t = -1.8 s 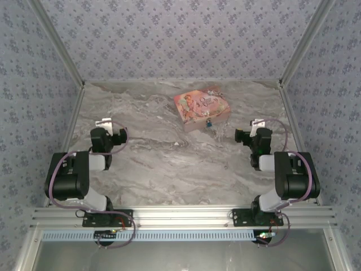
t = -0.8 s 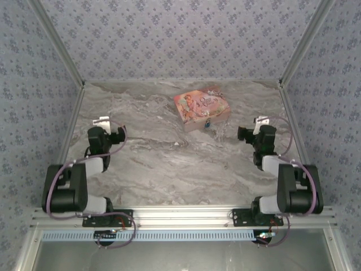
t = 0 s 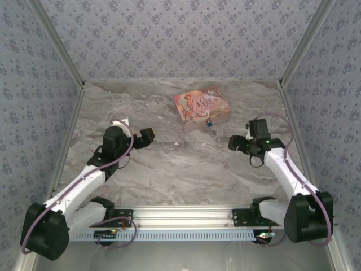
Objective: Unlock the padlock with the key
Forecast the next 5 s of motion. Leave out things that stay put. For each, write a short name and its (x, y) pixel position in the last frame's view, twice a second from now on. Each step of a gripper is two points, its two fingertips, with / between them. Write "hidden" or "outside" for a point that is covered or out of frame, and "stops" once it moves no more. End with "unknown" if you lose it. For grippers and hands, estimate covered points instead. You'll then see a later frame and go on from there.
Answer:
small silver key: (225, 166) (225, 166) hidden hidden hidden (210, 148) (204, 137) (199, 131) (197, 131) (195, 130) (192, 127)
robot's left gripper: (135, 133)/(151, 130) (142, 135)/(157, 131) (141, 135)/(157, 131) (141, 135)/(157, 131) (141, 135)/(157, 131) (141, 133)/(157, 130) (172, 125)/(182, 125) (192, 126)/(199, 127) (197, 125)/(197, 125) (193, 121)/(193, 121) (193, 119)/(193, 119)
robot's right gripper: (232, 144)/(249, 148) (222, 160)/(233, 162) (222, 168)/(231, 169) (225, 168)/(230, 168) (226, 166)/(227, 166) (220, 162)/(221, 162) (206, 138)/(206, 138) (197, 135)/(198, 135) (196, 133)/(197, 133) (204, 127)/(208, 128) (195, 128)/(197, 126)

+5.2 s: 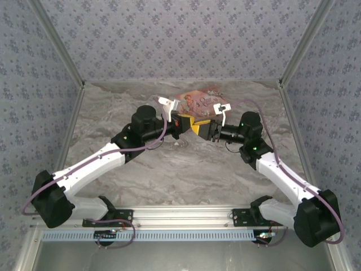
pink storybook box: (202, 108) (202, 108) (202, 108) (202, 108) (202, 108) (202, 108) (201, 108) (199, 111) (196, 115) (193, 119) (193, 118)
small blue padlock: hidden hidden hidden hidden (206, 124) (208, 123) (207, 124) (201, 128) (194, 133) (187, 138) (188, 137)
small silver key: (191, 126) (191, 126) (191, 126) (198, 127) (211, 129) (216, 131) (217, 132) (214, 131) (210, 127) (205, 124) hidden
robot's left gripper: (193, 119)/(193, 119) (193, 118)/(193, 118) (193, 118)/(193, 118) (185, 112)/(192, 115) (168, 114)/(181, 110) (178, 122)/(189, 117) (178, 125)/(188, 120) (163, 129)/(173, 124) (153, 130)/(165, 127) (172, 137)/(182, 141) (183, 138)/(191, 140)
robot's right gripper: (192, 127)/(194, 125) (192, 127)/(193, 126) (192, 126)/(192, 126) (196, 126)/(196, 126) (215, 131)/(216, 131) (218, 134)/(218, 135) (219, 136)/(219, 136) (219, 136)/(219, 136) (211, 133)/(211, 133) (206, 127)/(206, 127) (207, 125)/(207, 125)

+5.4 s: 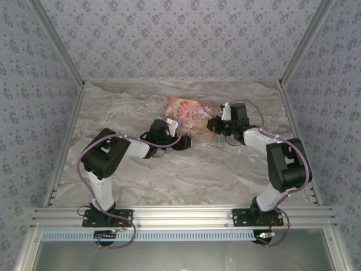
robot's left gripper: (184, 139)/(192, 141) (181, 136)/(190, 137) (183, 136)/(190, 137) (186, 136)/(192, 137) (187, 136)/(190, 136) (187, 137)/(190, 137) (190, 136)/(193, 135) stops
robot's right gripper: (206, 125)/(206, 125) (204, 125)/(204, 125) (204, 125)/(204, 125) (203, 126)/(203, 126) (203, 126)/(203, 126) (209, 123)/(210, 123) (209, 150)/(209, 150) (203, 150)/(203, 150) (200, 146)/(200, 146) (200, 143)/(200, 143) (199, 142)/(200, 142)

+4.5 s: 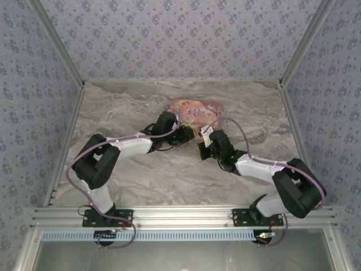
small silver key: (197, 141) (196, 138) (196, 137) (197, 135) stops
robot's right gripper: (200, 143)/(200, 143) (199, 142)/(200, 142) (199, 140)/(199, 139) (199, 138)/(199, 138) (198, 137)/(198, 137) (199, 137)/(199, 137) (199, 137)/(199, 137) (199, 136)/(200, 136) stops

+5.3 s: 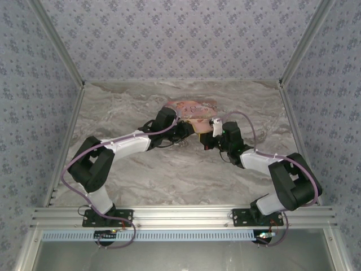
small silver key: (198, 134) (197, 134) (197, 135) (195, 136) (195, 135) (195, 134) (197, 139) (198, 143) (197, 144) stops
robot's left gripper: (192, 133)/(194, 131) (192, 133)/(194, 131) (192, 133)/(194, 132) (191, 134)/(193, 132) (192, 133)/(194, 132) (193, 134)/(195, 132) (194, 137)/(196, 136) (194, 142)/(198, 140) (189, 145)/(195, 140) (191, 142)/(196, 137) (190, 142)/(194, 137)
robot's right gripper: (199, 135)/(199, 135) (199, 135)/(199, 135) (199, 136)/(199, 136) (196, 138)/(196, 138) (196, 137)/(197, 137) (196, 136)/(197, 136) (198, 140)/(199, 140) (199, 145)/(199, 145) stops

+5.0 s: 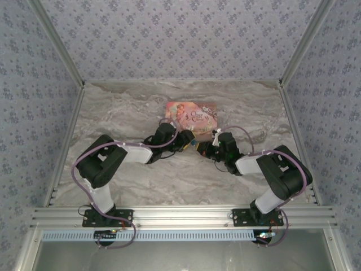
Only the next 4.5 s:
robot's left gripper: (190, 142)/(194, 137) (188, 144)/(193, 138) (187, 149)/(191, 143) (189, 146)/(191, 141) (189, 145)/(191, 139) (191, 141)/(192, 139) stops
robot's right gripper: (197, 147)/(197, 147) (196, 146)/(196, 147) (195, 146)/(195, 146) (195, 146)/(195, 146) (194, 145)/(194, 146) (194, 145)/(195, 145) (197, 141)/(203, 143) (202, 146)/(212, 135) (201, 150)/(204, 142) (195, 143)/(196, 140)

